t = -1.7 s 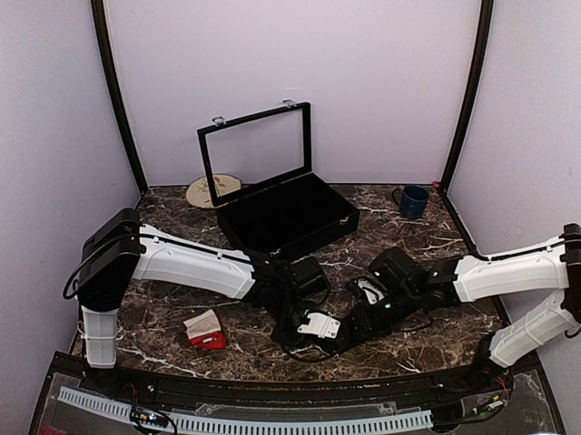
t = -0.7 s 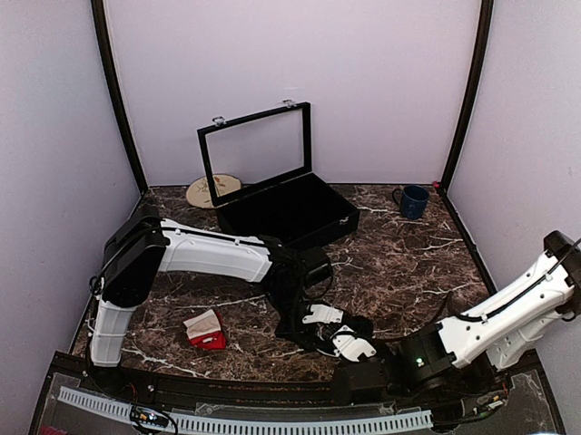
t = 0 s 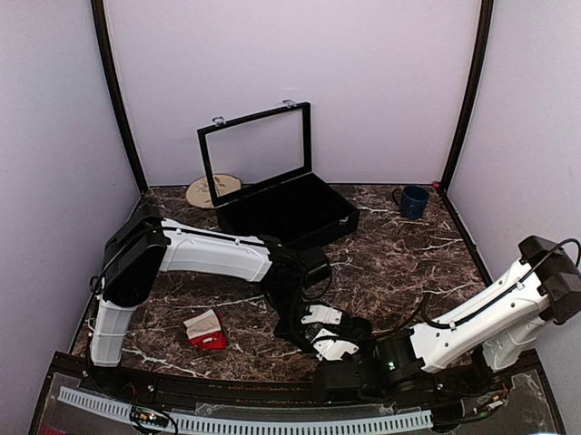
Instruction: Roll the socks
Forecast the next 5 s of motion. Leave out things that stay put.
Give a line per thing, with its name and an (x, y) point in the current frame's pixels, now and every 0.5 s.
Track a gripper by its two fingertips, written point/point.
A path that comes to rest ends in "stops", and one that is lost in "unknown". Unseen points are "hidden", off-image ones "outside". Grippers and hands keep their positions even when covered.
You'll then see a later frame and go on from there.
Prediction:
black sock with white stripes: (334, 333) (334, 333) (334, 333) (335, 334) (338, 336) (345, 347) (345, 348) (348, 351) (350, 355) (352, 358) (353, 360)
robot's left gripper: (309, 351)/(309, 352) (308, 351)/(308, 352) (307, 351)/(307, 352) (308, 349)/(307, 352) (305, 330)/(305, 339) (297, 325)/(298, 334) (303, 328)/(303, 340) (314, 330)/(312, 344) (323, 332)/(320, 347) (325, 353)/(319, 366) (330, 351)/(324, 364)
robot's right gripper: (330, 359)/(349, 335) (329, 361)/(346, 337) (325, 357)/(333, 345) (323, 354)/(324, 353) (329, 357)/(329, 356) (334, 361)/(334, 360) (338, 358)/(338, 358) (338, 360)/(339, 360) (342, 359)/(342, 359) (350, 364)/(350, 364) (352, 368)/(353, 369)

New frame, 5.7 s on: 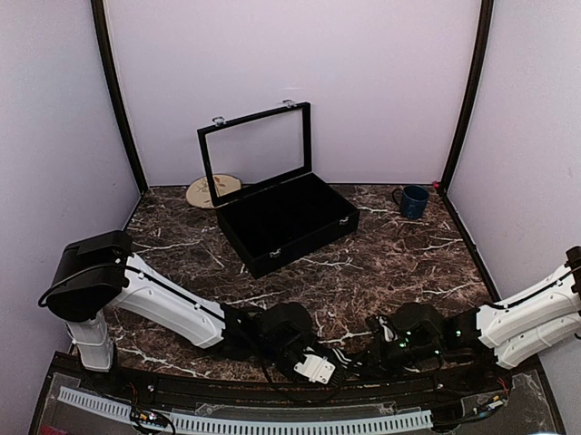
black sock with white stripes: (354, 362) (356, 364) (357, 364) (349, 352) (330, 316) (307, 304) stops
robot's left gripper: (332, 358)/(326, 370) (341, 351)/(335, 364) (340, 366)/(340, 367) (337, 350)/(337, 351) (309, 309)/(309, 311) (282, 312)/(282, 313) (284, 316)/(284, 319) (289, 315)/(288, 323) (292, 313)/(291, 324) (292, 321)/(292, 324) (301, 314)/(300, 318)
robot's right gripper: (349, 368)/(349, 368) (349, 371)/(349, 372) (349, 373)/(349, 373) (345, 361)/(358, 365) (341, 339)/(356, 343) (335, 310)/(348, 314) (325, 295)/(335, 297) (321, 293)/(324, 293) (321, 294)/(324, 294) (319, 293)/(322, 293) (315, 293)/(319, 294)

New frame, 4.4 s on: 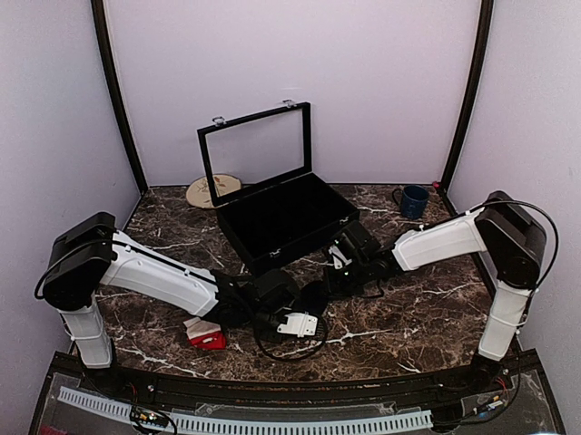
robot's left gripper: (292, 320)/(292, 324) (300, 317)/(298, 321) (299, 321)/(297, 325) (303, 323)/(301, 327) (304, 311)/(303, 315) (305, 318)/(304, 321) stops
robot's right gripper: (320, 294)/(323, 294) (316, 293)/(319, 293) (313, 293)/(318, 294) (310, 293)/(316, 294) (308, 294)/(315, 294) (306, 291)/(319, 292) (320, 290)/(336, 291) (349, 296)/(367, 297) (345, 320)/(363, 310) (324, 343)/(336, 322) (309, 337)/(319, 311)

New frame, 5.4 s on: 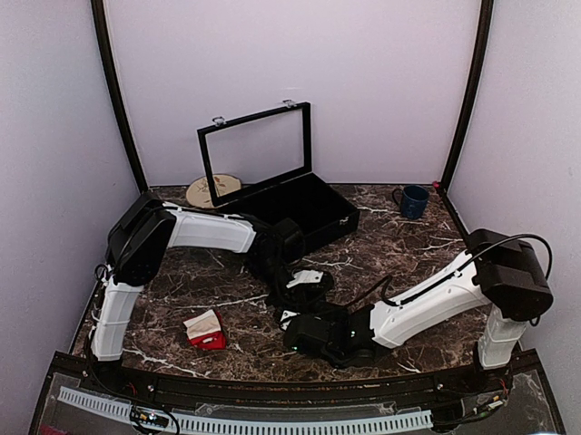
black sock with white stripes: (308, 302) (308, 302) (308, 300) (309, 299) (310, 303) (311, 307) (314, 313) (318, 318) (325, 324) (327, 329) (327, 331)
robot's left gripper: (305, 316)/(304, 320) (305, 314)/(304, 318) (307, 309)/(305, 317) (307, 299)/(306, 309) (300, 292)/(301, 302) (287, 286)/(290, 296) (274, 287)/(279, 297) (282, 300)/(284, 315) (300, 303)/(297, 339) (315, 311)/(308, 346) (323, 318)/(315, 347)
robot's right gripper: (311, 330)/(321, 305) (314, 326)/(318, 315) (316, 323)/(316, 322) (317, 321)/(318, 321) (319, 321)/(319, 320) (319, 321)/(319, 320) (322, 325)/(323, 325) (325, 332)/(326, 332) (332, 338)/(332, 338) (334, 342)/(334, 342) (335, 346)/(335, 346)

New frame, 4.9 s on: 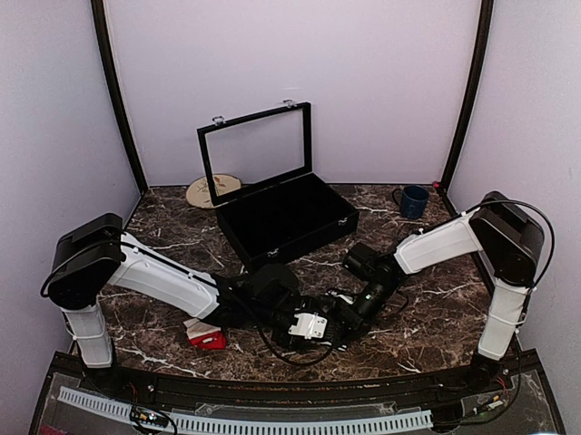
robot's left gripper: (324, 316)/(316, 345) (324, 323)/(316, 348) (322, 328)/(317, 344) (321, 337)/(319, 343) (323, 346)/(322, 349) (325, 344)/(325, 345) (320, 340)/(319, 341) (318, 335)/(318, 336) (315, 334)/(315, 335) stops
robot's right gripper: (335, 346)/(335, 346) (335, 346)/(335, 346) (335, 346)/(336, 346) (337, 346)/(337, 346) (336, 345)/(340, 345) (339, 337)/(347, 336) (349, 325)/(359, 323) (360, 311)/(371, 305) (344, 323)/(354, 311) (332, 345)/(339, 330) (328, 344)/(333, 329)

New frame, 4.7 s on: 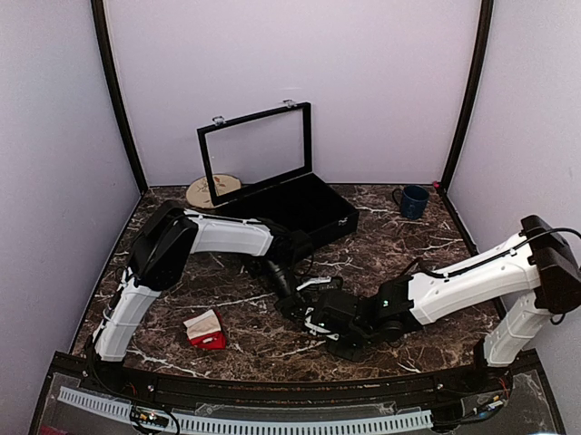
black sock with white stripes: (325, 320) (325, 320) (324, 320) (323, 320) (320, 323) (315, 327) stops
robot's left gripper: (313, 331)/(312, 332) (313, 331)/(313, 332) (313, 332)/(313, 333) (312, 328)/(312, 332) (307, 324)/(307, 331) (297, 311)/(299, 323) (282, 304)/(286, 320) (293, 317)/(293, 340) (306, 318)/(303, 342) (315, 324)/(309, 347) (316, 335)/(313, 342)
robot's right gripper: (330, 346)/(336, 330) (329, 342)/(334, 327) (331, 335)/(331, 334) (328, 336)/(329, 335) (318, 342)/(319, 341) (319, 345)/(320, 344) (322, 343)/(322, 343) (321, 344)/(321, 343) (324, 346)/(324, 346) (326, 346)/(327, 346) (329, 346)/(329, 346)

